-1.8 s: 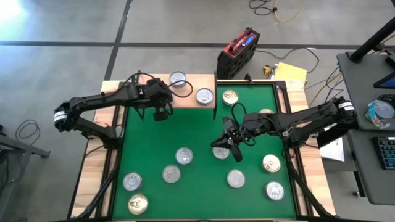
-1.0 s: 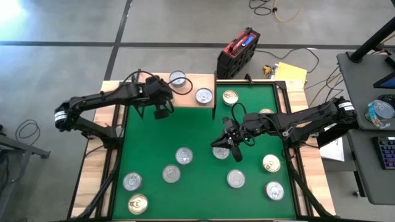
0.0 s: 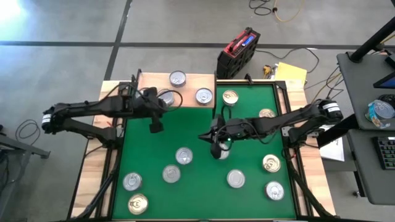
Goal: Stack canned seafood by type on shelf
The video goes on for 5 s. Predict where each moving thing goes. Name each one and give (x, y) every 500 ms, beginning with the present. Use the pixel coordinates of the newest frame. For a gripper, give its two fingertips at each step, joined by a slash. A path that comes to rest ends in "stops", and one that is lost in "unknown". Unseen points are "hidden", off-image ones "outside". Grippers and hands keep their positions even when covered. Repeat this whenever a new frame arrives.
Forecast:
robot's left gripper: (167, 108)/(167, 108) (171, 103)/(171, 103) (169, 96)/(169, 96) (169, 97)/(169, 97) (169, 97)/(169, 97) (168, 97)/(168, 97) (167, 96)/(167, 96) (167, 96)/(167, 96) (167, 95)/(167, 95) (162, 97)/(162, 97) (164, 98)/(164, 98)
robot's right gripper: (198, 137)/(198, 137) (201, 129)/(201, 129) stops

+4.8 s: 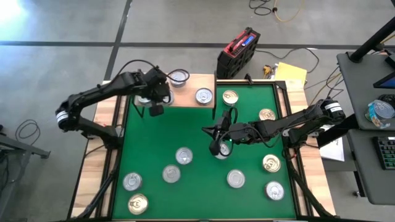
robot's left gripper: (164, 98)/(164, 98) (164, 98)/(164, 98) (164, 97)/(164, 97) (164, 97)/(164, 97) (163, 96)/(163, 96) (164, 95)/(164, 95) (164, 95)/(164, 95) (160, 95)/(160, 95) (161, 107)/(161, 107) (165, 132)/(165, 132) (168, 150)/(168, 150)
robot's right gripper: (202, 129)/(202, 129) (202, 129)/(202, 129) (202, 129)/(202, 129) (202, 129)/(202, 129) (202, 129)/(202, 129) (202, 129)/(202, 129) (202, 129)/(202, 129) (204, 129)/(204, 128) (209, 124)/(209, 124) (212, 129)/(213, 129) (215, 142)/(215, 142)

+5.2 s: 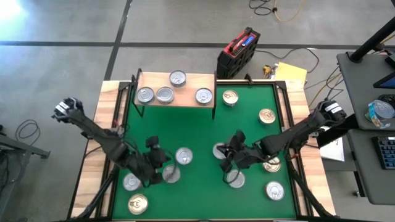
robot's left gripper: (171, 159)/(171, 159) (176, 169)/(176, 169) (177, 169)/(177, 169) (180, 168)/(180, 168) (174, 162)/(174, 162) (171, 154)/(171, 154) (170, 158)/(170, 158) (174, 147)/(174, 147) (170, 156)/(170, 156) (164, 151)/(164, 151) (175, 157)/(175, 157)
robot's right gripper: (217, 147)/(217, 147) (218, 154)/(218, 153) (218, 153)/(218, 153) (218, 153)/(219, 152) (222, 148)/(222, 148) (224, 147)/(225, 146) (222, 153)/(226, 144) (222, 157)/(226, 143) (222, 159)/(227, 145) (223, 164)/(227, 150) (225, 161)/(231, 149)

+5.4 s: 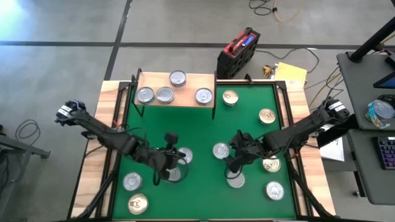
robot's left gripper: (186, 155)/(186, 155) (204, 157)/(204, 157) (211, 156)/(211, 156) (215, 159)/(215, 159) (214, 157)/(214, 157) (215, 155)/(215, 155) (214, 155)/(214, 155) stops
robot's right gripper: (224, 158)/(231, 148) (233, 150)/(240, 141) (229, 150)/(237, 143) (228, 150)/(235, 144) (226, 147)/(233, 141) (224, 148)/(232, 142) (222, 151)/(229, 145) (221, 152)/(228, 146) (220, 153)/(226, 147) (218, 151)/(223, 146) (220, 150)/(222, 147)

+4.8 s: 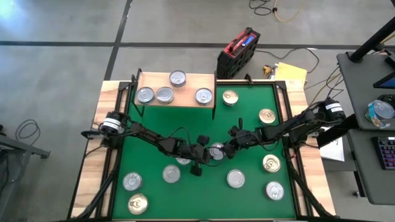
silver can with teal label: (218, 151) (217, 152) (214, 151) (211, 149) (210, 147) (210, 147) (210, 147) (214, 147) (213, 148) (210, 150) (207, 146)
robot's left gripper: (212, 157)/(212, 157) (212, 157)/(212, 157) (211, 156)/(211, 156) (207, 156)/(207, 156) (208, 156)/(208, 156) (208, 156)/(208, 156) (209, 159)/(209, 159) (207, 161)/(207, 161) (194, 154)/(194, 154) (177, 142)/(177, 142) (166, 140)/(166, 140)
robot's right gripper: (219, 151)/(222, 147) (220, 151)/(222, 148) (220, 154)/(224, 149) (221, 155)/(227, 148) (219, 150)/(221, 138) (213, 151)/(213, 140) (212, 148)/(212, 143) (216, 147)/(217, 142) (215, 146)/(215, 144) (211, 152)/(211, 151) (209, 146)/(209, 145)

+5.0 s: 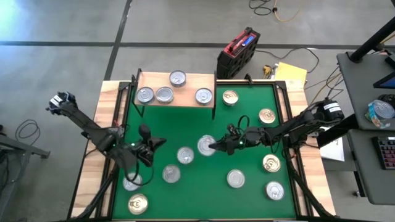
silver can with teal label: (207, 146) (200, 146) (188, 152) (180, 146) (178, 143) (177, 141) (177, 142) (178, 143) (169, 133) (160, 123) (152, 115)
robot's left gripper: (166, 140)/(166, 140) (165, 134)/(165, 135) (174, 142)/(173, 150) (175, 151)/(172, 159) (177, 149)/(174, 151) (175, 146)/(173, 147) (176, 144)/(174, 146) (177, 144)/(175, 145) (172, 140)/(172, 143) (160, 126)/(161, 130) (150, 114)/(151, 118)
robot's right gripper: (209, 146)/(209, 145) (202, 147)/(202, 146) (190, 152)/(191, 152) (182, 147)/(182, 147) (180, 143)/(180, 143) (180, 143)/(180, 143) (180, 143)/(180, 143) (180, 144)/(180, 144) (181, 144)/(180, 144) (184, 151)/(182, 150) (189, 155)/(185, 153)

